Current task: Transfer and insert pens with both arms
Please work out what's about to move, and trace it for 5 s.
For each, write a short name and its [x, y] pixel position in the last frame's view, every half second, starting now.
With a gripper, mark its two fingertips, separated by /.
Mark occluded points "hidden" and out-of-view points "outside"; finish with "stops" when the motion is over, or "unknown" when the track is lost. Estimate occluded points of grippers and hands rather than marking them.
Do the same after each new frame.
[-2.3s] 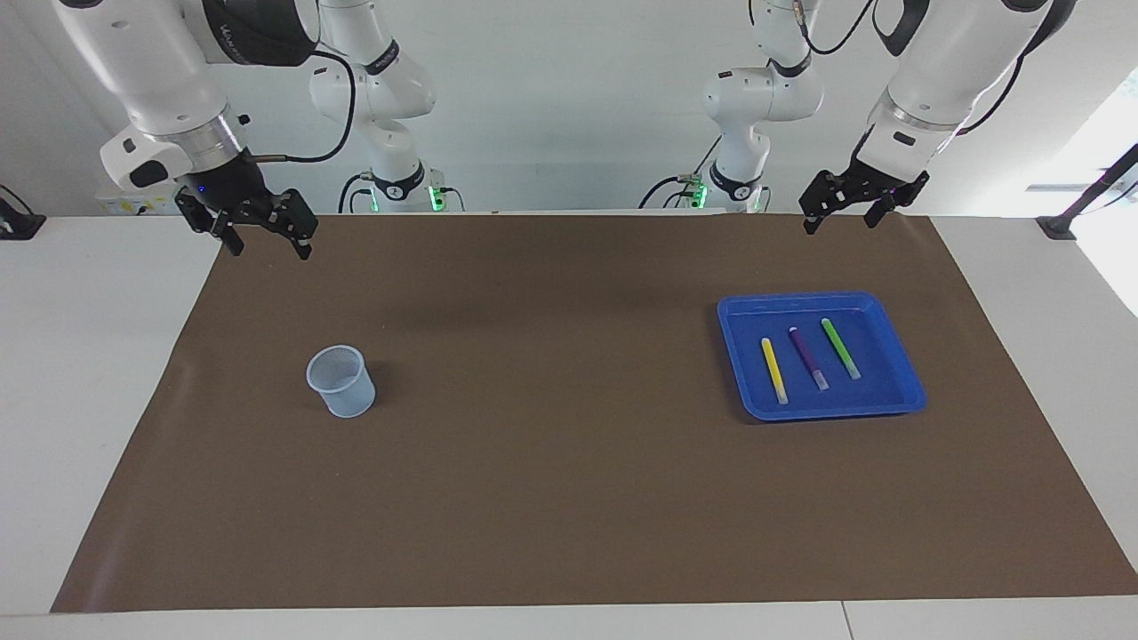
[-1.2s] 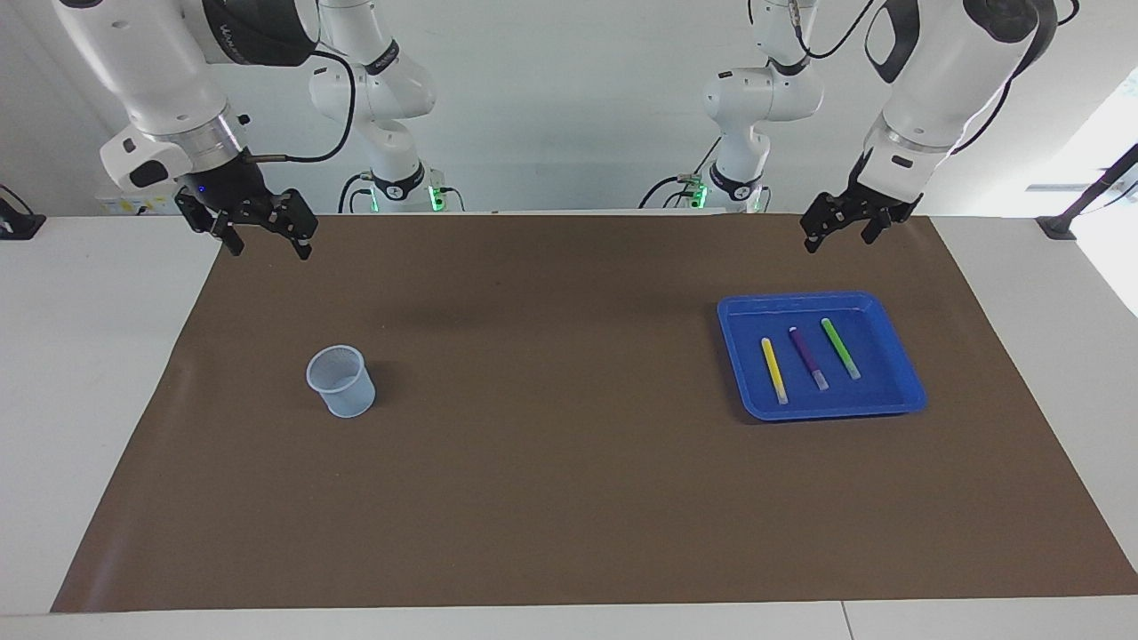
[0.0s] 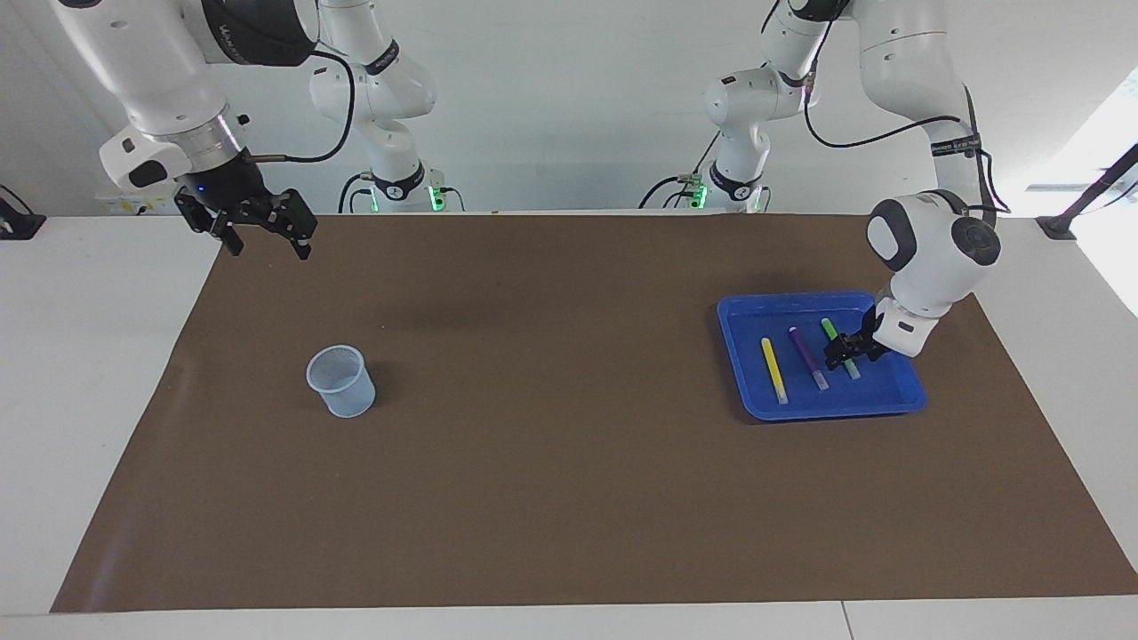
green pen: [841, 348] [841, 348] [841, 348] [841, 348] [847, 344] [843, 328] [785, 305] [690, 281] [613, 262] [581, 254] [581, 254]
robot's left gripper: [831, 369]/[870, 360] [830, 366]/[868, 359] [834, 366]/[858, 361] [841, 364]/[849, 363] [848, 362]/[855, 360] [856, 346]/[863, 343] [802, 323]/[806, 318] [690, 297]/[692, 289] [613, 275]/[613, 267] [590, 269]/[589, 260] [589, 268]/[588, 259]
robot's right gripper: [240, 251]/[303, 255] [238, 251]/[301, 255] [238, 251]/[301, 255] [238, 251]/[301, 255] [236, 250]/[300, 255] [238, 250]/[302, 255] [281, 257]/[339, 253] [419, 246]/[471, 238] [516, 220]/[565, 209] [543, 234]/[593, 223] [540, 243]/[589, 231]

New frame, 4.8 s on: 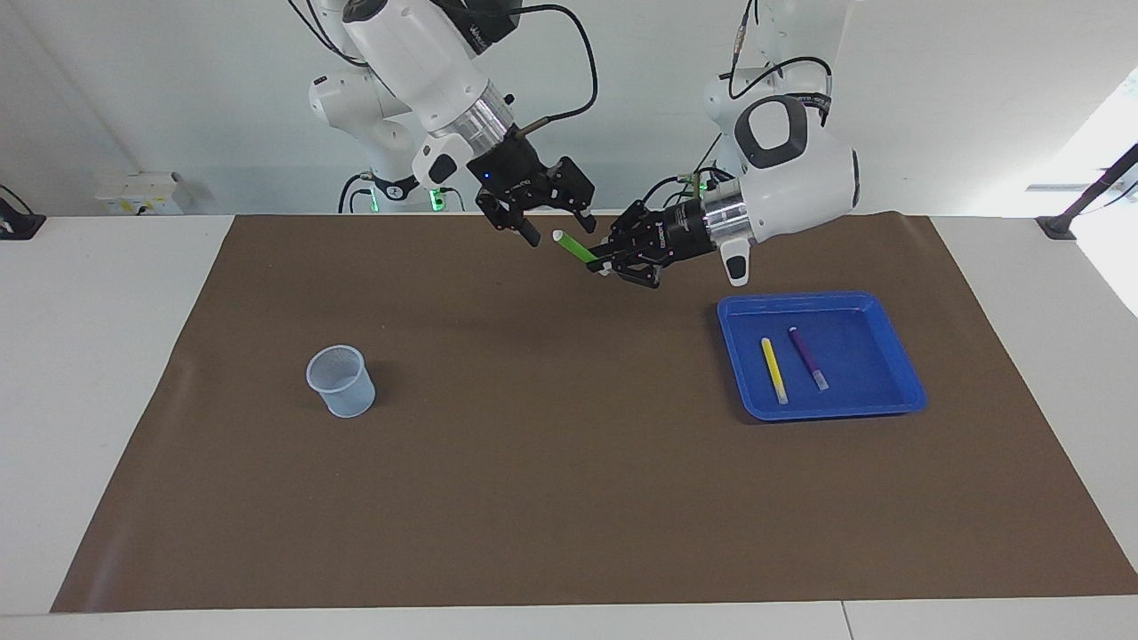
green pen: [581, 254] [580, 252] [573, 256] [531, 277] [412, 320] [339, 337] [321, 351] [318, 364] stops
robot's left gripper: [589, 268]/[588, 259] [588, 268]/[587, 258] [587, 268]/[586, 258] [594, 278]/[586, 235] [602, 283]/[591, 232] [631, 300]/[624, 254] [680, 313]/[688, 276] [782, 327]/[807, 299] [833, 343]/[878, 331] [816, 359]/[861, 354] [805, 365]/[845, 361]
robot's right gripper: [540, 241]/[591, 228] [552, 249]/[574, 244] [558, 249]/[568, 247] [523, 272]/[533, 270] [391, 321]/[401, 318] [323, 337]/[334, 334] [301, 351]/[312, 348] [303, 365]/[314, 362] stops

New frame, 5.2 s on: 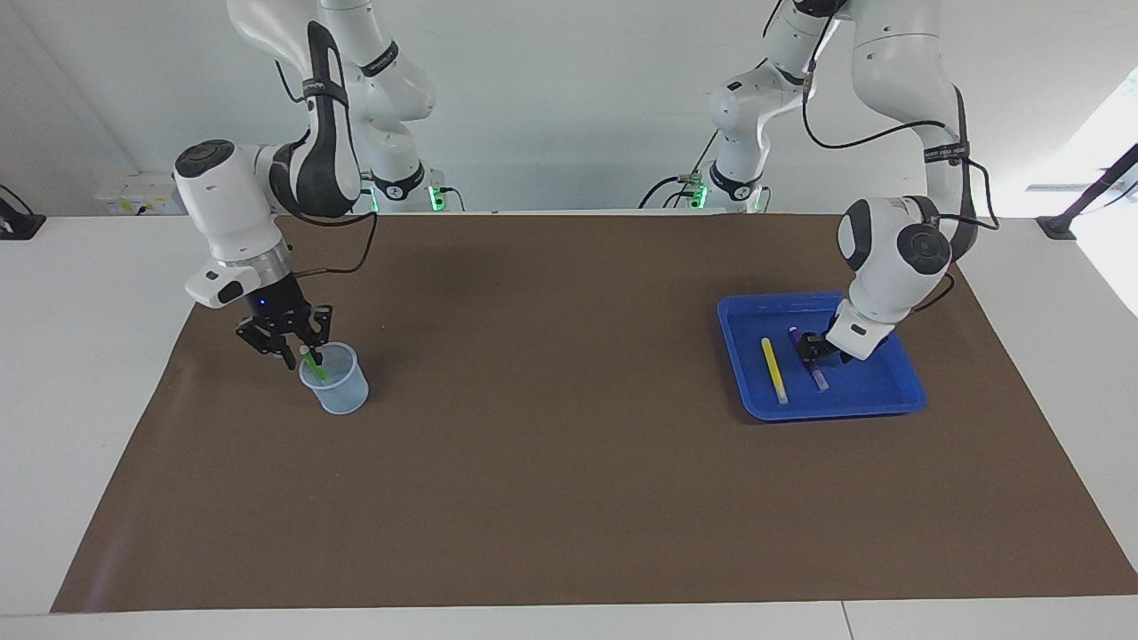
purple pen: [807, 357] [807, 357] [809, 357] [811, 357] [817, 352] [798, 334] [715, 304] [639, 267] [592, 258] [563, 257] [560, 258]
robot's left gripper: [806, 366]/[843, 362] [799, 371]/[833, 364] [806, 372]/[822, 369] [812, 372]/[819, 370] [819, 367]/[826, 365] [806, 349]/[811, 345] [723, 323]/[725, 315] [646, 281]/[646, 272] [578, 273]/[577, 264] [566, 270]/[564, 261] [563, 273]/[561, 264]
robot's right gripper: [296, 367]/[317, 363] [273, 365]/[329, 356] [268, 349]/[325, 345] [276, 294]/[338, 295] [262, 239]/[327, 240] [250, 236]/[317, 237] [248, 238]/[316, 239] [349, 236]/[406, 225] [451, 235]/[504, 217] [497, 243]/[554, 225] [513, 259]/[570, 242]

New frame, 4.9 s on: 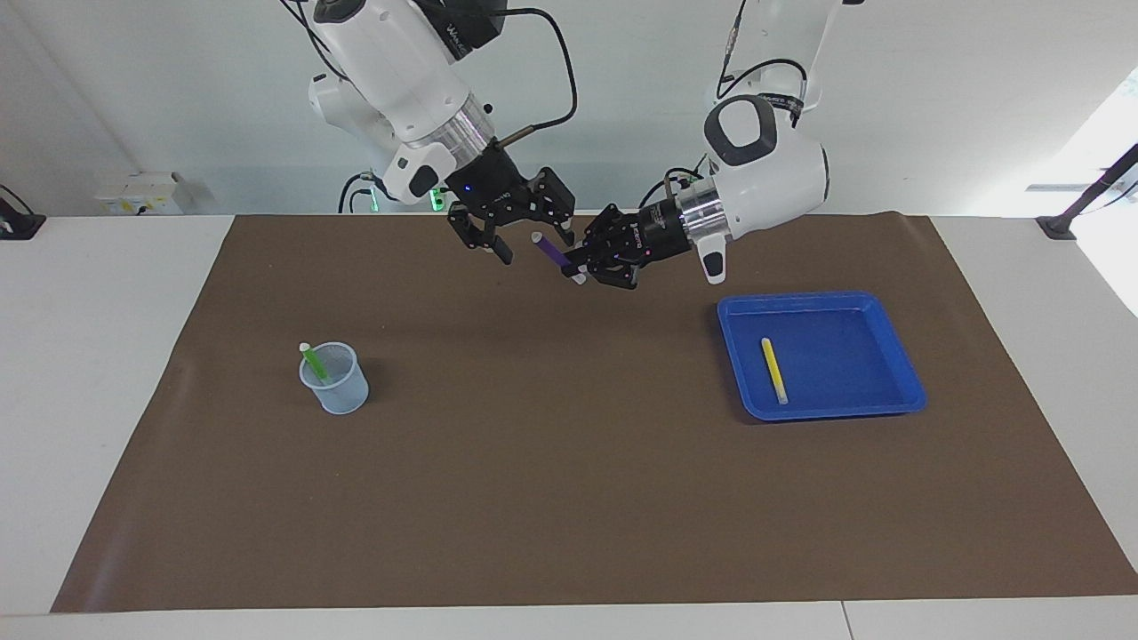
purple pen: [560, 258] [560, 260] [557, 260] [555, 261] [506, 289] [399, 324] [340, 340] [329, 340] [334, 345] stops
robot's left gripper: [563, 273]/[562, 264] [564, 275]/[562, 265] [560, 274]/[558, 265] [559, 277]/[556, 266] [571, 288]/[553, 242] [594, 301]/[572, 253] [636, 321]/[621, 277] [685, 317]/[697, 282] [747, 321]/[778, 299] [765, 341]/[809, 332] [755, 361]/[796, 357]
robot's right gripper: [512, 259]/[569, 241] [523, 262]/[562, 251] [539, 258]/[561, 252] [540, 259]/[551, 256] [508, 277]/[520, 275] [385, 323]/[397, 321] [325, 337]/[337, 337] [314, 336]/[325, 336] [323, 343]/[333, 342] stops

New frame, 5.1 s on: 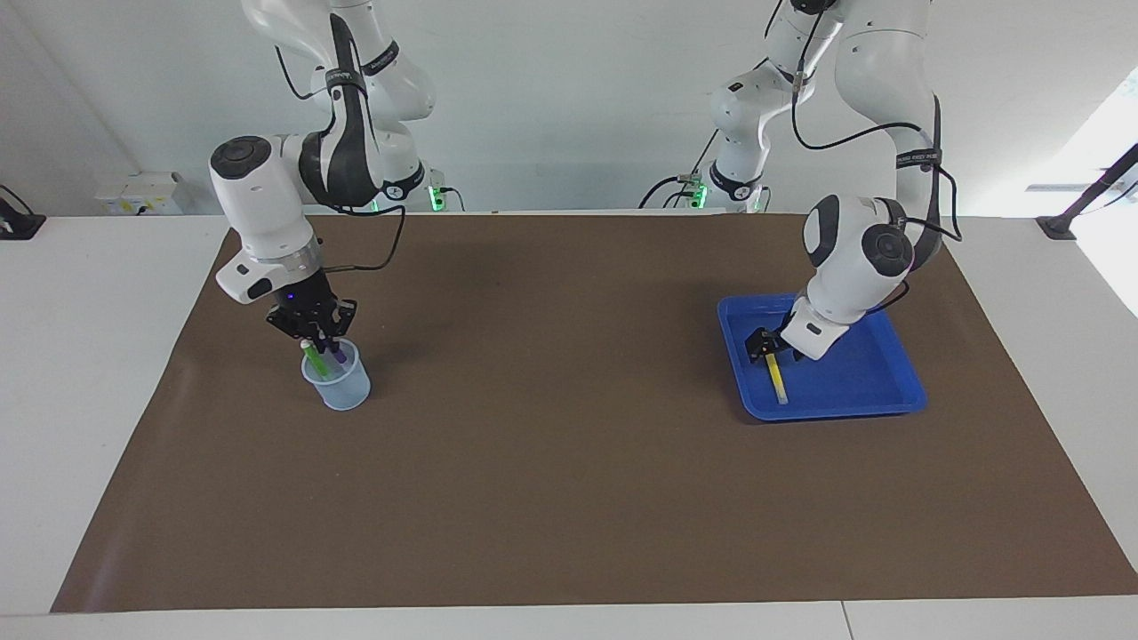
yellow pen: [773, 370] [774, 370] [776, 370] [780, 370] [790, 353] [760, 321] [686, 292] [608, 277] [556, 271] stops
robot's left gripper: [754, 363]/[794, 360] [755, 370]/[793, 368] [765, 374]/[784, 373] [772, 374]/[781, 374] [789, 358]/[797, 357] [761, 329]/[765, 324] [684, 297]/[685, 288] [600, 284]/[600, 274] [549, 281]/[547, 271] stops
robot's right gripper: [324, 351]/[335, 350] [324, 351]/[336, 350] [314, 350]/[344, 348] [287, 349]/[340, 346] [254, 309]/[317, 308] [255, 274]/[320, 277] [290, 262]/[354, 266] [352, 253]/[406, 248] [442, 243]/[491, 233] [490, 248]/[546, 239] [496, 271]/[551, 260]

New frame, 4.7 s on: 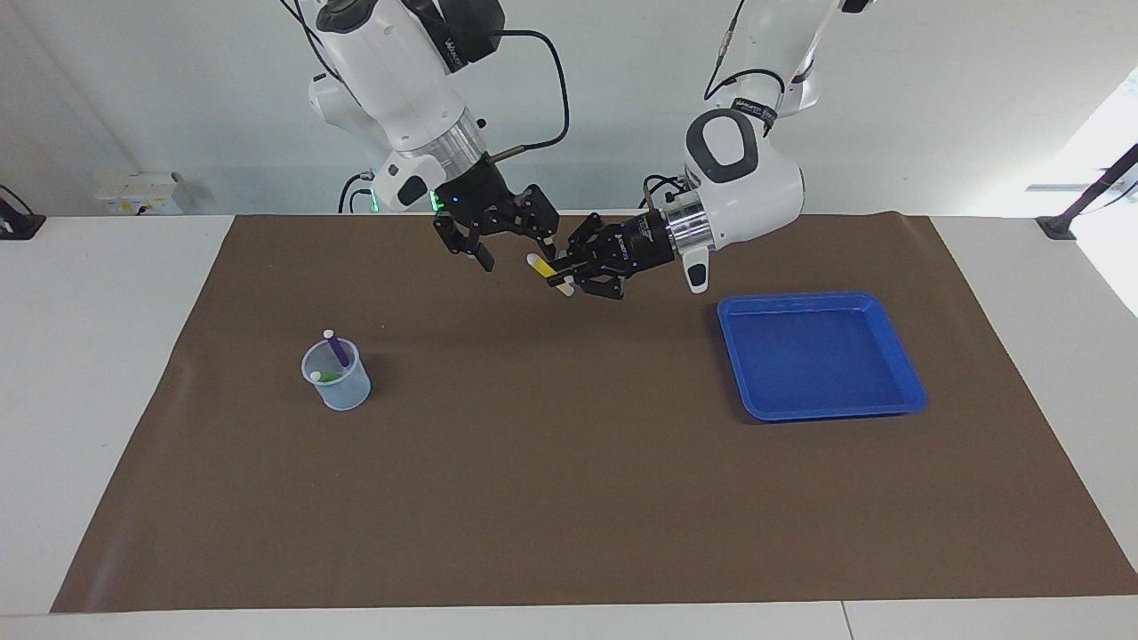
yellow pen: [549, 274] [551, 277] [551, 277] [549, 280] [474, 311] [376, 338] [327, 348] [328, 358] [333, 366] [338, 372] [345, 368]
robot's left gripper: [548, 284]/[545, 274] [550, 287]/[547, 277] [550, 288]/[547, 278] [552, 291]/[548, 279] [569, 308]/[546, 257] [587, 319]/[564, 271] [619, 333]/[617, 296] [645, 331]/[665, 306] [683, 345]/[702, 319] [690, 348]/[710, 322] [713, 352]/[738, 325]
robot's right gripper: [494, 266]/[551, 256] [507, 269]/[557, 258] [529, 273]/[544, 269] [533, 274]/[544, 271] [478, 301]/[489, 299] [332, 341]/[344, 340] [313, 343]/[324, 342] [314, 355]/[325, 354] [325, 365]/[336, 364] [327, 373]/[338, 372] [301, 373]/[354, 366]

